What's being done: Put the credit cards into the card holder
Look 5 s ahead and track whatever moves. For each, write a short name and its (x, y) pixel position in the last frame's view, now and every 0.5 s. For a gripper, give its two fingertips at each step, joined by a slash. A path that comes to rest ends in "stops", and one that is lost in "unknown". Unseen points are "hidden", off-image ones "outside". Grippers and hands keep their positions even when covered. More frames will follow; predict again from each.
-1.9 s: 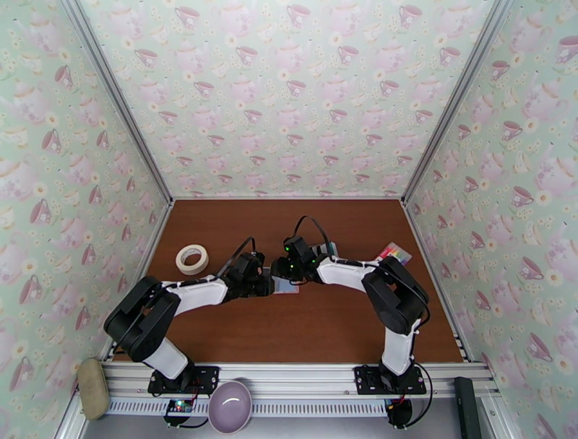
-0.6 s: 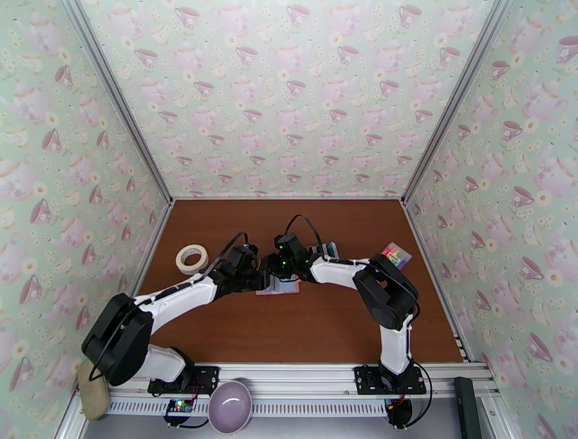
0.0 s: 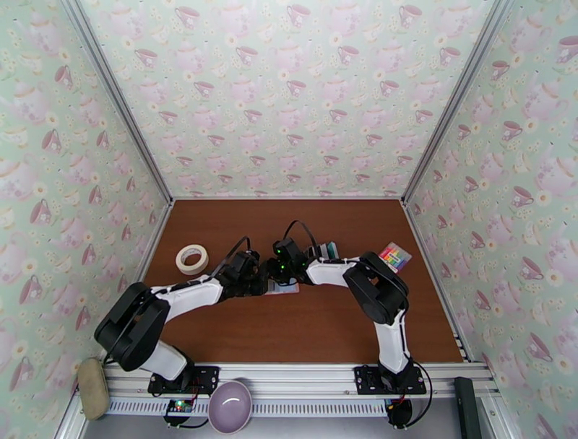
teal credit card: (331, 256) (331, 256) (331, 256) (331, 256) (331, 256) (331, 256) (331, 255) (331, 254) (330, 251) (317, 255) (296, 264)
right gripper: (265, 270)/(266, 275) (266, 262)/(268, 267) (288, 259)/(291, 264) (310, 256)/(314, 260) (328, 254)/(332, 257) (329, 254)/(332, 257) (331, 253)/(333, 255) (331, 251)/(333, 254) (329, 248)/(331, 251) (317, 254)/(319, 257) (299, 266)/(299, 269)

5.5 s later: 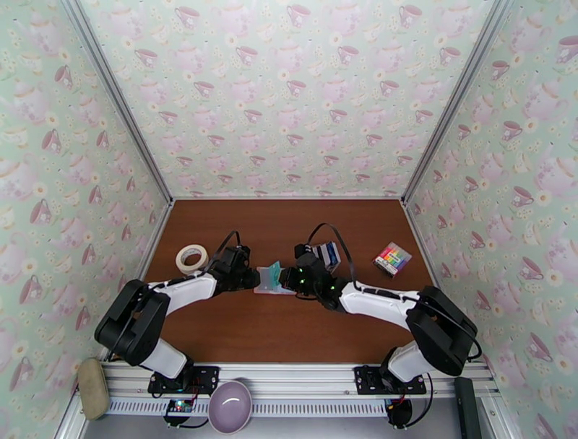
right gripper: (280, 278)/(280, 281) (283, 281)/(283, 283) (283, 282)/(283, 285) (283, 283)/(283, 285) (282, 283)/(282, 286) (281, 284)/(281, 287) (278, 283)/(278, 286) (272, 280)/(272, 283) (271, 279)/(272, 283) (270, 279)/(271, 283) (266, 279)/(267, 283)

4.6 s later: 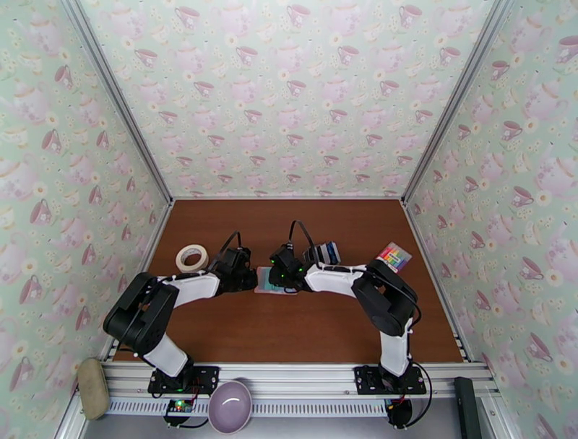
left gripper: (257, 280)/(257, 284) (257, 280)/(257, 284) (258, 280)/(258, 284) (258, 277)/(258, 281) (264, 277)/(264, 282) (272, 281)/(272, 287) stops

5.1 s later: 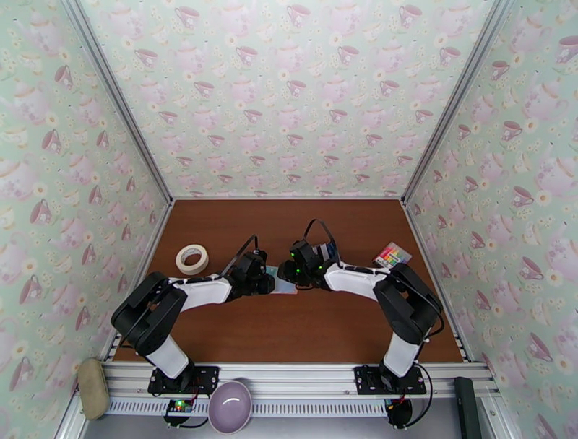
left gripper: (274, 283)/(274, 288) (275, 283)/(275, 288) (276, 281)/(276, 287) (275, 279)/(275, 285) (269, 276)/(269, 281) (263, 278)/(263, 283) stops
right gripper: (278, 274)/(279, 278) (277, 274)/(278, 278) (274, 270)/(275, 275) (271, 268)/(272, 273) (268, 268)/(269, 272) (263, 269)/(265, 274) (262, 269)/(264, 274) (266, 262)/(267, 266) (290, 258)/(293, 262) (314, 254)/(318, 258) (325, 252)/(330, 257)

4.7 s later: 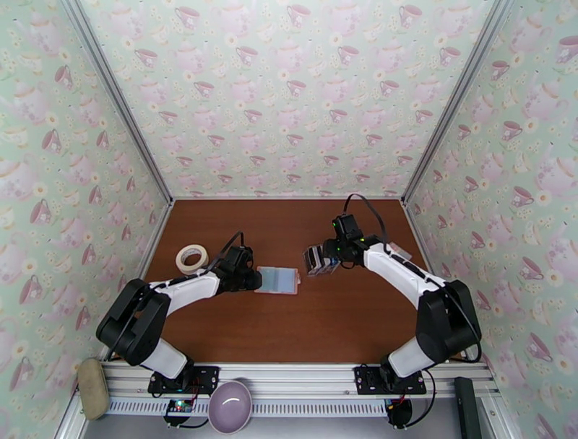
blue credit card: (333, 256) (333, 256) (333, 256) (333, 256) (333, 254) (333, 252) (334, 250) (331, 248) (321, 253) (312, 258) (282, 270)
right gripper: (323, 252)/(329, 257) (326, 253)/(331, 257) (328, 253)/(332, 257) (331, 254)/(334, 257) (332, 252)/(334, 255) (333, 250)/(335, 253) (334, 248)/(336, 251) (331, 246)/(333, 249) (324, 252)/(325, 255) (317, 258)/(317, 261) (289, 270)/(289, 273)

